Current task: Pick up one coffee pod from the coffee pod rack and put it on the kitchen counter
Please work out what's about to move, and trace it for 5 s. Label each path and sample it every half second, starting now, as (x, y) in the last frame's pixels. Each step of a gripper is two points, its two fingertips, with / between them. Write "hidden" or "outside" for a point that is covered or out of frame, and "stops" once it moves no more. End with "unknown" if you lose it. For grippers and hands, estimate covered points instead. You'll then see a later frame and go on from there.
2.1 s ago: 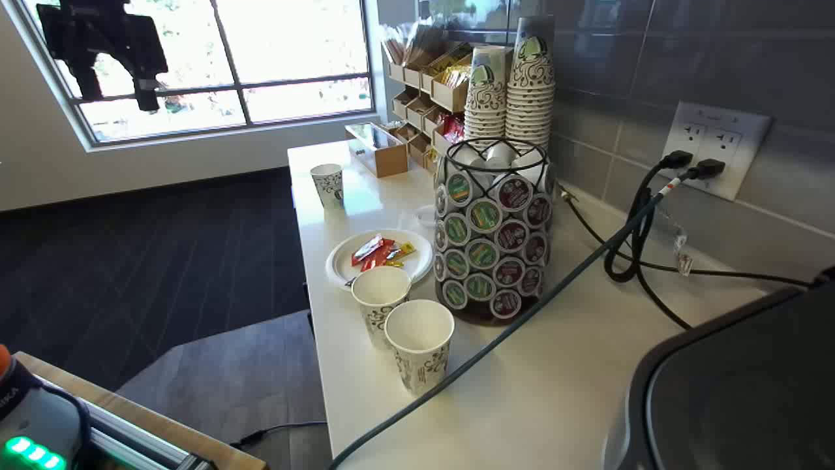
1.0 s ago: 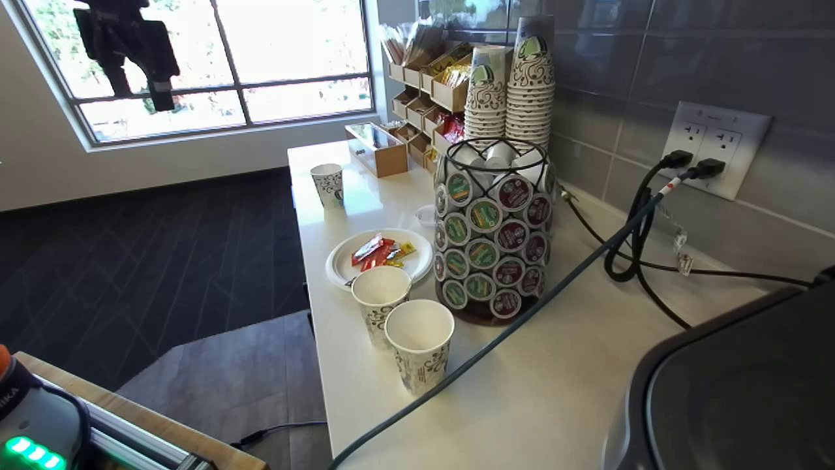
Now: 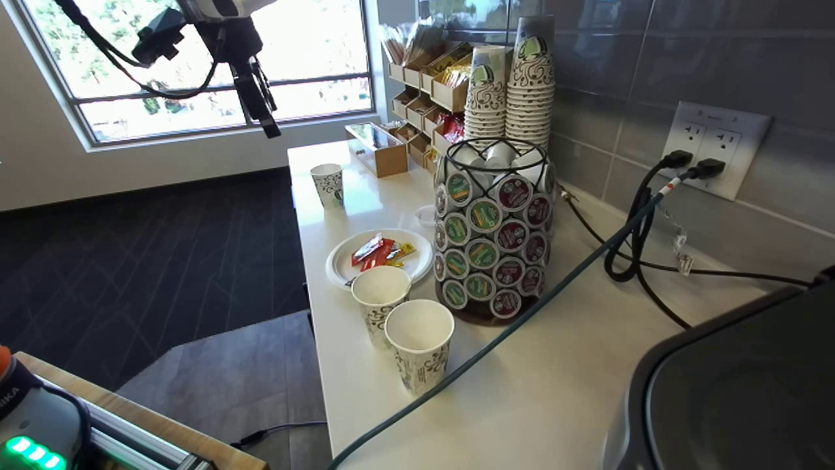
gripper: (276, 136)/(273, 113) (314, 131)/(316, 104) (316, 129)/(319, 103) (333, 142)/(346, 126) (356, 145)/(369, 133) (390, 161)/(401, 148) (415, 171)/(423, 156) (428, 176)/(433, 160) (433, 178)/(436, 165) stops

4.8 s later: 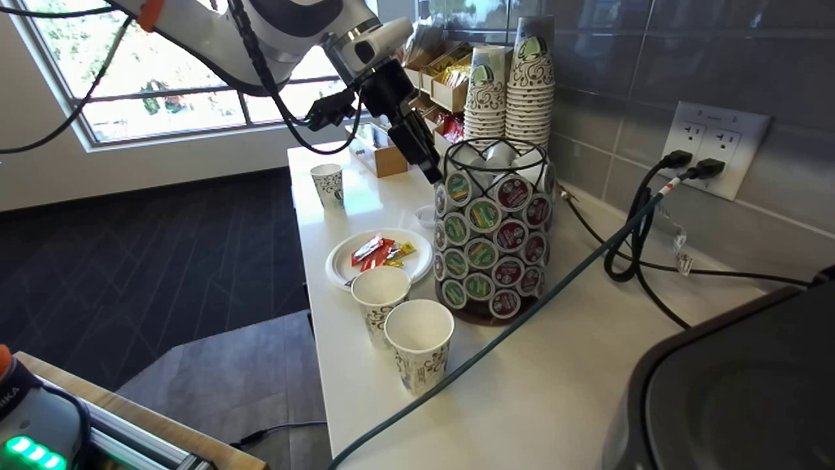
white coffee pod: (446, 170) (446, 170) (441, 168) (430, 168) (398, 174) (342, 175) (310, 172) (322, 183) (340, 203) (344, 218) (345, 222)
gripper: (439, 178)/(441, 167) (439, 178)/(441, 168) (433, 177)/(435, 168) (419, 174)/(423, 166) (388, 177)/(397, 169) (324, 178)/(336, 169) (294, 173)/(306, 161) (310, 180)/(322, 168) (330, 202)/(343, 191) (336, 214)/(350, 201) (336, 209)/(353, 189)

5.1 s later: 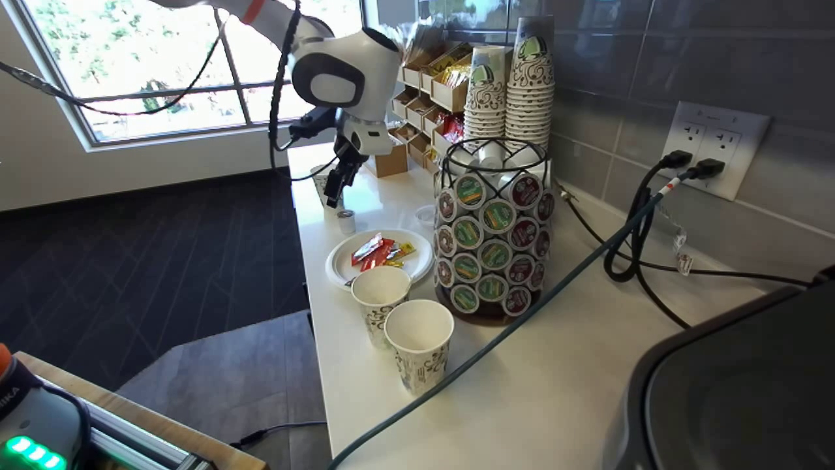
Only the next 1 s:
gripper: (333, 206)/(348, 186) (307, 186)/(313, 167) (279, 136)/(273, 119)

